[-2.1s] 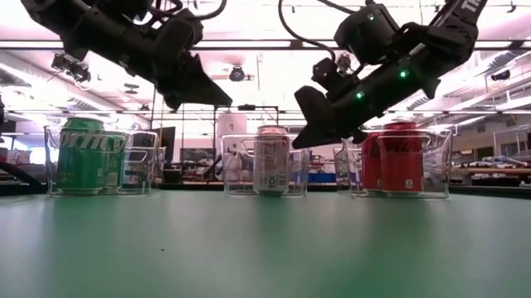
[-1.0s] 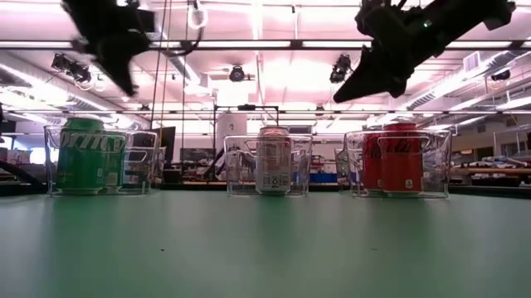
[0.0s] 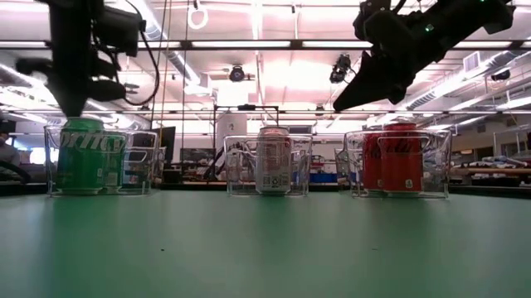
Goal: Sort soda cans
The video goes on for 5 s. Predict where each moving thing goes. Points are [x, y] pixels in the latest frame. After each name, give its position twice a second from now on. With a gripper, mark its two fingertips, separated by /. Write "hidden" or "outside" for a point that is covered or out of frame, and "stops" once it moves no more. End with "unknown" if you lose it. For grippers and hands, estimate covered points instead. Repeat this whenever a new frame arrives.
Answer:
clear plastic bin: [103, 161] [103, 161] [103, 161] [103, 161] [103, 161] [103, 161] [111, 162] [122, 162] [129, 162] [136, 162] [141, 160]
green Sprite can: [81, 156] [85, 156] [88, 156] [81, 156] [80, 156] [80, 156] [86, 157] [95, 157] [103, 158] [111, 158] [116, 156]
green Sprite can: [107, 161] [107, 161] [110, 161] [110, 161] [110, 161] [110, 161] [120, 161] [134, 161] [140, 161] [146, 161] [149, 160]
robot's left gripper: [73, 122]/[73, 122] [68, 149]/[68, 149] [85, 150]/[85, 150] [82, 137]/[82, 137] [145, 111]/[145, 111] [160, 153]/[160, 153] [169, 158]/[169, 158] [177, 157]/[177, 157] [186, 158]/[186, 158] [196, 151]/[196, 151] [202, 149]/[202, 149]

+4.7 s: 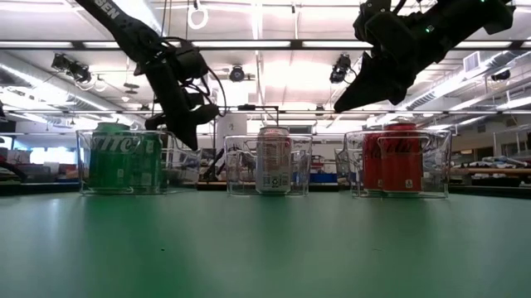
clear plastic bin: [136, 162] [144, 159] [167, 163] [167, 163] [167, 163] [167, 163] [165, 163] [161, 162] stops
green Sprite can: [111, 158] [119, 154] [183, 160] [182, 175] [182, 175] [182, 175] [181, 175] stops
green Sprite can: [146, 161] [150, 160] [161, 162] [162, 162] [162, 162] [162, 162] [161, 162] [158, 161] stops
robot's left gripper: [196, 149]/[196, 149] [205, 151]/[205, 151] [211, 140]/[211, 140] [198, 117]/[198, 117] [189, 118]/[189, 118] [170, 132]/[171, 132] [164, 136]/[164, 136] [167, 122]/[167, 122] [161, 122]/[161, 122] [196, 112]/[196, 112] [198, 144]/[198, 144]
robot's right gripper: [336, 109]/[336, 109] [337, 110]/[337, 110] [337, 110]/[337, 110] [339, 112]/[339, 112] [338, 109]/[338, 109] [339, 106]/[339, 106] [335, 98]/[335, 98] [279, 33]/[279, 33] [236, 73]/[236, 73] [257, 91]/[257, 91] [261, 90]/[261, 90]

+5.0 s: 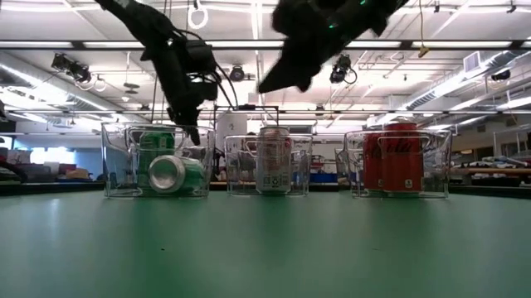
robot's left gripper: [198, 144]/[198, 144] [195, 161]/[195, 161] [195, 170]/[195, 170] [194, 154]/[194, 154] [187, 162]/[187, 162] [189, 166]/[189, 166] [196, 147]/[196, 147] [198, 116]/[198, 116] [198, 134]/[198, 134] [185, 163]/[185, 163] [183, 173]/[183, 173]
robot's right gripper: [261, 90]/[261, 90] [192, 111]/[192, 111] [187, 145]/[187, 145] [192, 147]/[192, 147] [190, 144]/[190, 144] [193, 145]/[193, 145] [193, 145]/[193, 145] [193, 145]/[193, 145] [192, 145]/[192, 145] stops

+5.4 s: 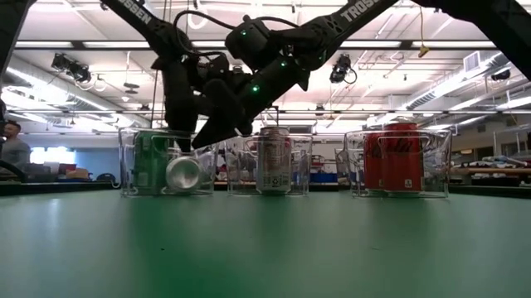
green Sprite can: [184, 174] [187, 174] [189, 173] [189, 168] [183, 160] [178, 158] [177, 158] [177, 158] [178, 159] [180, 159] [183, 159]
green Sprite can: [151, 161] [151, 161] [152, 161] [152, 161] [152, 161] [152, 161] [152, 161] [153, 162] [158, 162] [166, 162] [176, 162]
robot's left gripper: [187, 157]/[187, 157] [184, 159]/[184, 159] [186, 164]/[186, 164] [195, 144]/[195, 144] [200, 124]/[200, 124] [193, 121]/[193, 121] [175, 89]/[175, 89] [104, 128]/[104, 128] [111, 162]/[111, 162] [132, 169]/[132, 169] [154, 164]/[154, 164]
robot's right gripper: [194, 144]/[194, 144] [197, 147]/[197, 147] [197, 147]/[197, 147] [197, 147]/[197, 147] [197, 147]/[197, 147] [197, 147]/[197, 147] [201, 139]/[201, 139] [246, 92]/[246, 92] [279, 74]/[279, 74] [284, 75]/[284, 75] [286, 76]/[286, 76]

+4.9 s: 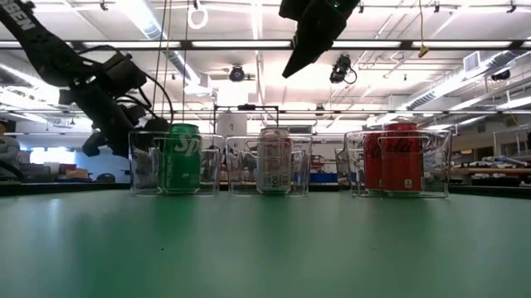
clear plastic bin: [394, 164] [394, 164] [394, 164] [394, 164] [384, 164] [378, 165] [377, 165] [370, 165] [363, 165] stops
red Coca-Cola can: [402, 159] [402, 159] [402, 159] [402, 159] [393, 160] [387, 160] [386, 160] [377, 160] [369, 161] [363, 161] [363, 161]
red Coca-Cola can: [378, 162] [378, 162] [378, 162] [378, 162] [368, 162] [363, 163] [362, 163] [358, 164] [353, 164] stops
robot's left gripper: [149, 163]/[149, 163] [168, 157]/[168, 157] [178, 116]/[178, 116] [179, 82]/[179, 82] [179, 88]/[179, 88] [179, 88]/[179, 88] [179, 89]/[179, 89] [179, 92]/[179, 92] [186, 80]/[186, 80] stops
robot's right gripper: [284, 75]/[284, 75] [296, 75]/[296, 75] [367, 101]/[367, 101] [428, 150]/[428, 150] [392, 161]/[392, 161] [377, 103]/[377, 103] [375, 127]/[375, 127] [352, 147]/[352, 147] [319, 109]/[319, 109] [375, 110]/[375, 110] [386, 148]/[386, 148]

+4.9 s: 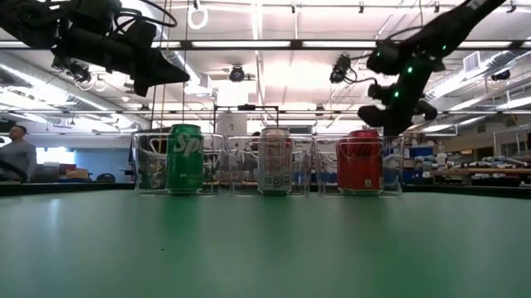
robot's left gripper: [189, 77]/[189, 77] [189, 78]/[189, 78] [190, 69]/[190, 69] [186, 38]/[186, 38] [177, 21]/[177, 21] [159, 25]/[159, 25] [121, 33]/[121, 33] [128, 47]/[128, 47] [140, 80]/[140, 80] [142, 86]/[142, 86] [142, 86]/[142, 86]
robot's right gripper: [386, 142]/[386, 142] [366, 154]/[366, 154] [358, 100]/[358, 100] [371, 82]/[371, 82] [406, 97]/[406, 97] [415, 99]/[415, 99] [409, 110]/[409, 110] [406, 117]/[406, 117] [404, 121]/[404, 121] [402, 127]/[402, 127] [402, 127]/[402, 127]

